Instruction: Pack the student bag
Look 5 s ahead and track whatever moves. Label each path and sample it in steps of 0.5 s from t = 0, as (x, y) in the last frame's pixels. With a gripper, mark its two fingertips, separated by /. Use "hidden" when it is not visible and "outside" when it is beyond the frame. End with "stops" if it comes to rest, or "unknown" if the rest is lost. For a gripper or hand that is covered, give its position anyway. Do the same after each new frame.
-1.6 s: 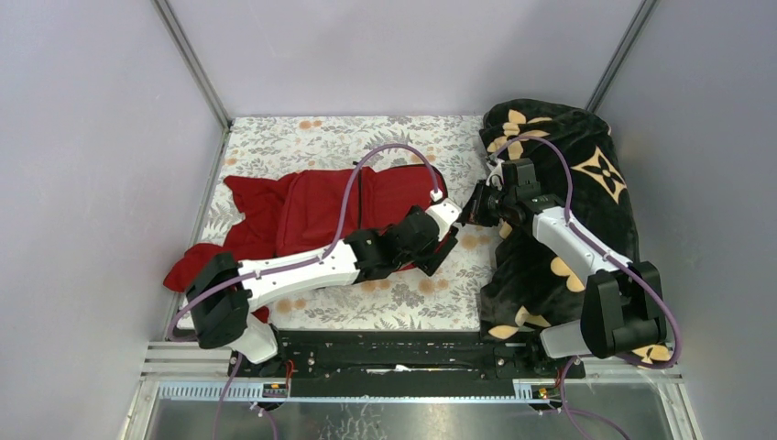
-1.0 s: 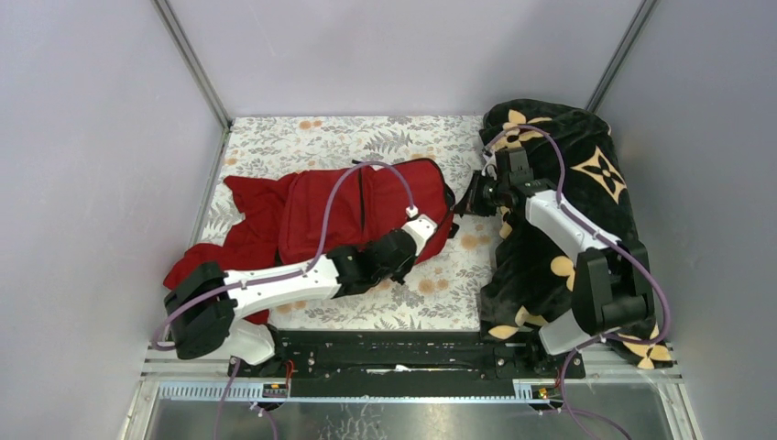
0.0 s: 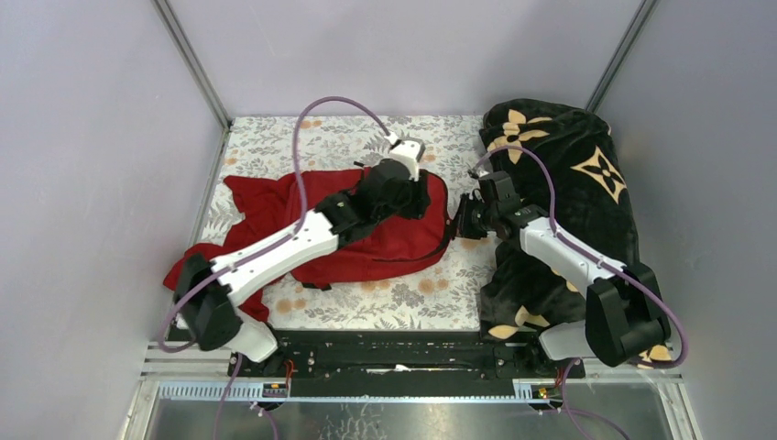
robot's left gripper: (416, 197)/(429, 201) (428, 211)/(453, 215) (440, 213)/(445, 213) (436, 207)/(436, 207) (426, 202)/(439, 202) (398, 223)/(421, 236) (411, 244)/(434, 265) (422, 252)/(422, 252) (409, 264)/(409, 264) (392, 269)/(392, 269) (384, 242)/(414, 255)
robot's right gripper: (447, 232)/(447, 232) (449, 235)/(449, 235) (451, 235)/(451, 235) (449, 246)/(449, 246) (446, 256)/(446, 256) (444, 253)/(444, 253) (443, 252)/(443, 252) (447, 245)/(447, 245) (455, 229)/(455, 229) (444, 204)/(444, 204) (442, 197)/(442, 197)

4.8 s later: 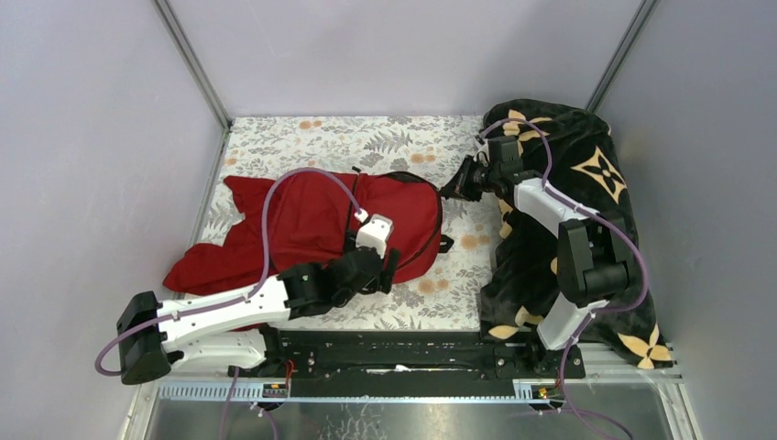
red backpack: (356, 228) (356, 226) (350, 230) (343, 234) (342, 237) (342, 239) (346, 237) (347, 236) (347, 239) stops
robot's left gripper: (369, 257)/(395, 269) (425, 230)/(455, 242) (427, 239)/(427, 239) (390, 264)/(390, 264) (394, 273)/(394, 273) (390, 272)/(399, 277) (413, 248)/(437, 262) (430, 246)/(430, 246) (420, 256)/(420, 256) (418, 261)/(418, 261) (409, 266)/(409, 266)
robot's right gripper: (440, 192)/(440, 192) (443, 203)/(443, 203) (443, 204)/(443, 204) (428, 211)/(428, 211) (414, 205)/(414, 205) (433, 212)/(433, 212) (436, 211)/(436, 211) (436, 211)/(436, 211) (431, 210)/(431, 210) (419, 200)/(419, 200) (404, 189)/(404, 189)

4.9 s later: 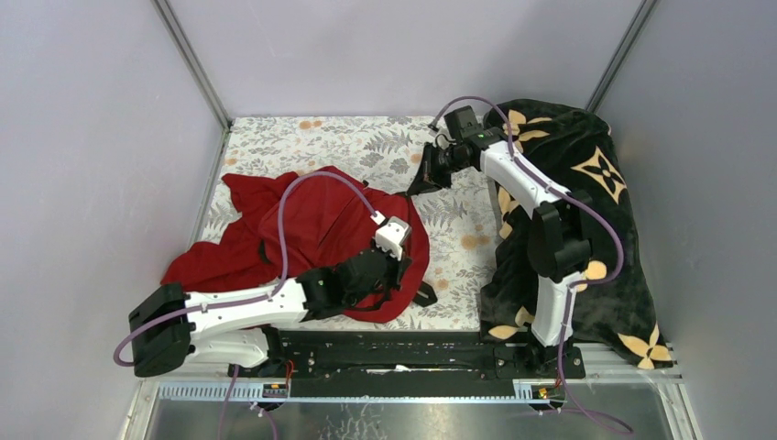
red backpack: (345, 242) (344, 245) (346, 254) (348, 257) (348, 258) (348, 258) (348, 258) (348, 258) (347, 258) (368, 227) (399, 180)
robot's left gripper: (413, 263)/(413, 263) (407, 270)/(407, 270) (395, 276)/(408, 286) (384, 217)/(408, 216) (395, 219)/(414, 212) (391, 218)/(401, 213) (399, 214)/(399, 214) (393, 211)/(393, 211) (384, 209)/(384, 209) (374, 166)/(400, 158) (322, 168)/(356, 158)
robot's right gripper: (410, 191)/(410, 191) (400, 187)/(401, 187) (414, 169)/(430, 175) (424, 209)/(440, 213) (423, 217)/(439, 222) (414, 238)/(430, 242) (414, 242)/(429, 245) (418, 248)/(418, 248) (418, 247)/(418, 247) (425, 191)/(425, 191) (432, 120)/(456, 132)

